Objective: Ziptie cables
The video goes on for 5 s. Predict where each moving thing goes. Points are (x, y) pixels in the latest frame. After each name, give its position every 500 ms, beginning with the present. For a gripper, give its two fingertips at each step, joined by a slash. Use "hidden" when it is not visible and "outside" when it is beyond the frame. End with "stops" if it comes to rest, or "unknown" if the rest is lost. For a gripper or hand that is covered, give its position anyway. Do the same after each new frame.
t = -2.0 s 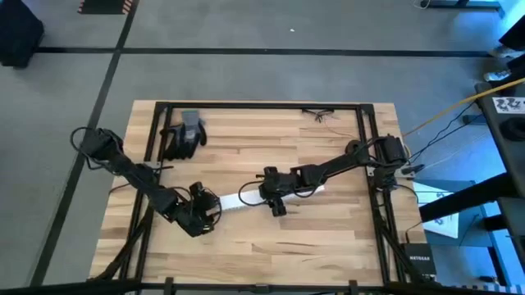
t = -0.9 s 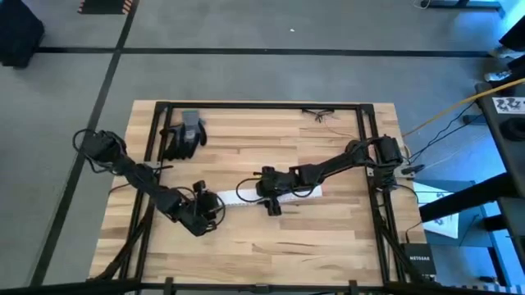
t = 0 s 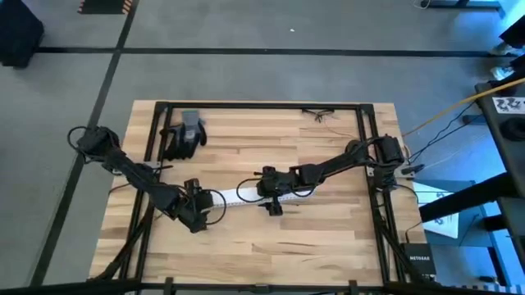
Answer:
left gripper: (208, 197)/(211, 201) (215, 196)/(217, 201) (215, 194)/(217, 199) (210, 193)/(212, 199) (201, 192)/(203, 198) (199, 192)/(201, 197) (202, 192)/(204, 196) (212, 192)/(214, 196) (214, 193)/(215, 198) (212, 194)/(214, 201) (215, 194)/(217, 203)
right gripper: (256, 187)/(258, 205) (245, 192)/(247, 202) stops

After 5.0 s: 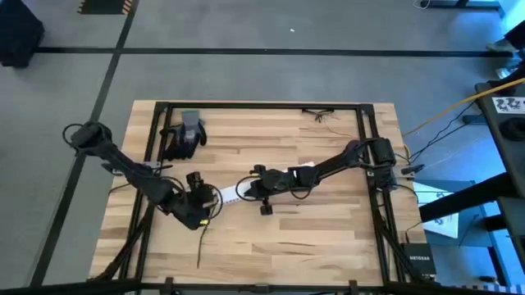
thin black cables: (226, 198) (226, 198) (225, 197) (225, 196) (225, 196) (226, 195) (226, 195) (228, 197) (228, 197) (220, 172) (220, 172)
left gripper: (215, 194)/(217, 202) (214, 194)/(213, 208) (214, 194)/(214, 207) (215, 191)/(215, 205) (215, 190)/(216, 203) (215, 189)/(218, 201) (214, 188)/(220, 200) (216, 189)/(222, 202) (216, 188)/(218, 202) (215, 169)/(217, 182) (216, 169)/(219, 176)
right gripper: (244, 193)/(245, 200) (244, 193)/(245, 200) (243, 193)/(245, 200) (243, 193)/(244, 200) (239, 194)/(241, 200) (234, 195)/(236, 200) (229, 197)/(232, 201) (236, 188)/(239, 197) (244, 185)/(246, 197) (260, 162)/(259, 177) (254, 168)/(254, 180)

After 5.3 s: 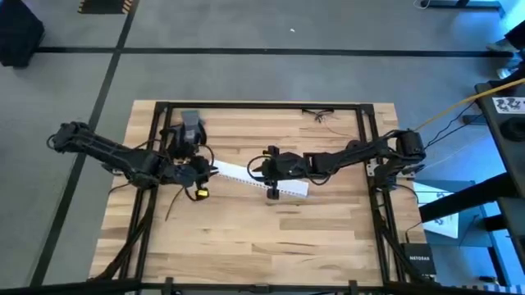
white slotted cable duct: (259, 179) (258, 178) (258, 178) (260, 179) (267, 185) (270, 186) (270, 186) (268, 186) (264, 185) stops
thin black cables: (220, 172) (218, 171) (217, 171) (219, 172) (227, 173) (230, 174) (231, 174) (229, 173) (227, 172) (226, 172) (235, 174)
left gripper: (217, 168)/(219, 172) (208, 153)/(209, 165) (205, 156)/(207, 166) (224, 163)/(226, 170) (243, 166)/(244, 172) (251, 175)/(251, 181) (252, 177)/(252, 183) (252, 177)/(252, 183) (250, 177)/(250, 183) stops
right gripper: (252, 170)/(253, 179) (255, 162)/(255, 171) (272, 163)/(273, 167) (299, 182)/(300, 185) (310, 195)/(311, 198) (320, 206)/(322, 209) (319, 205)/(321, 208) (315, 202)/(316, 205) (311, 201)/(313, 204) (310, 201)/(311, 205) (318, 208)/(320, 211)

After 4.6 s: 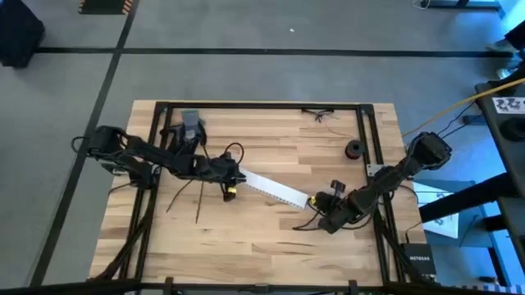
thin black cables: (226, 172) (237, 175) (243, 177) (245, 177) (247, 178) stops
left gripper: (246, 177)/(246, 181) (246, 177)/(246, 181) (246, 177)/(246, 181) (244, 173)/(244, 177) (238, 167)/(237, 170) (231, 160)/(230, 163) (209, 152)/(208, 154) (205, 155)/(204, 157) (204, 158)/(204, 160) stops
right gripper: (309, 202)/(311, 205) (321, 210)/(322, 213) (328, 215)/(329, 218) (324, 209)/(324, 213) (308, 191)/(309, 197) (293, 173)/(293, 182) (306, 162)/(306, 166) (312, 163)/(312, 165) (317, 164)/(317, 166) (322, 164)/(322, 166) (323, 164)/(323, 166)

